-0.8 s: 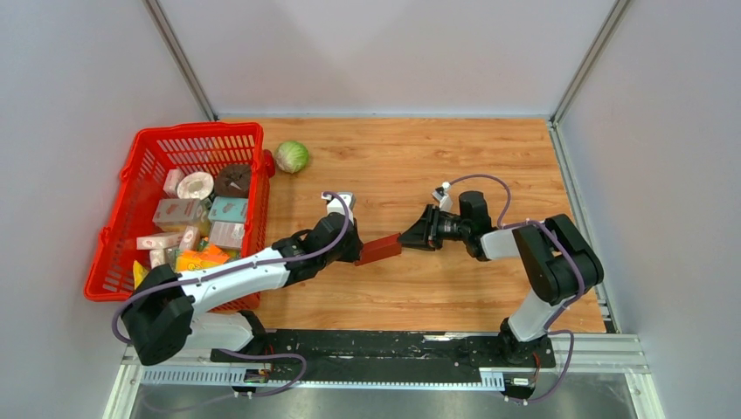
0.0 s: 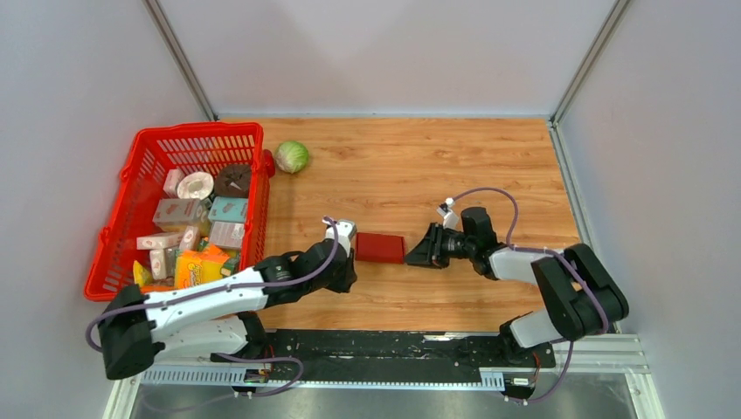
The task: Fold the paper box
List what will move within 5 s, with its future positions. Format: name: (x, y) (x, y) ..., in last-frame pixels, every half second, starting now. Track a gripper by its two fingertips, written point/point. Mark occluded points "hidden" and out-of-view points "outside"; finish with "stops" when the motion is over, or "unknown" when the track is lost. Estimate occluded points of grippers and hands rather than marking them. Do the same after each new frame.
red paper box: (380, 248) (381, 251) (379, 251) (386, 249) (422, 245) (460, 250) (465, 253) (466, 255) (468, 253) (479, 247) (497, 234)
robot's left gripper: (352, 275)/(354, 276) (344, 249)/(361, 253) (352, 246)/(368, 247) (364, 245)/(373, 246) (412, 226)/(417, 228) (449, 227)/(464, 232) (366, 181)/(385, 185) (325, 229)/(341, 236) (325, 241)/(338, 250) (319, 249)/(331, 258) (311, 258)/(322, 267)
robot's right gripper: (403, 257)/(407, 260) (411, 247)/(426, 252) (402, 255)/(415, 259) (398, 250)/(408, 254) (432, 255)/(437, 263) (470, 247)/(483, 270) (444, 226)/(474, 233) (454, 254)/(476, 242) (450, 264)/(466, 252) (469, 254)/(481, 246) (479, 239)/(495, 233)

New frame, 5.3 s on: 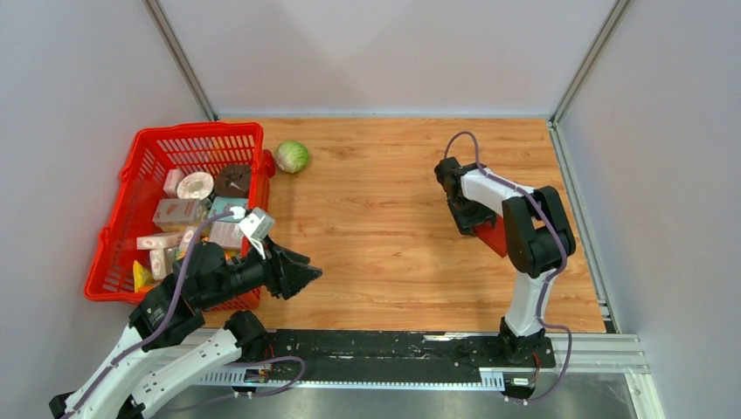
red paper box: (497, 233) (516, 230) (536, 229) hidden hidden hidden hidden (560, 228) stops
robot's left gripper: (312, 260)/(322, 270) (308, 262)/(319, 272) (310, 262)/(321, 273) (316, 259)/(331, 271) (312, 258)/(328, 271) (316, 258)/(332, 272) (312, 259)/(328, 273) (312, 258)/(328, 272) (311, 258)/(328, 271) (287, 243)/(308, 254) (180, 176)/(205, 189)
robot's right gripper: (477, 234)/(494, 226) (498, 228)/(515, 223) (519, 223)/(536, 220) (526, 237)/(548, 232) (534, 239)/(553, 235) (545, 241)/(564, 237) (541, 234)/(561, 229) (541, 222)/(560, 216) (528, 210)/(551, 205) (468, 188)/(507, 190) (579, 181)/(626, 180)

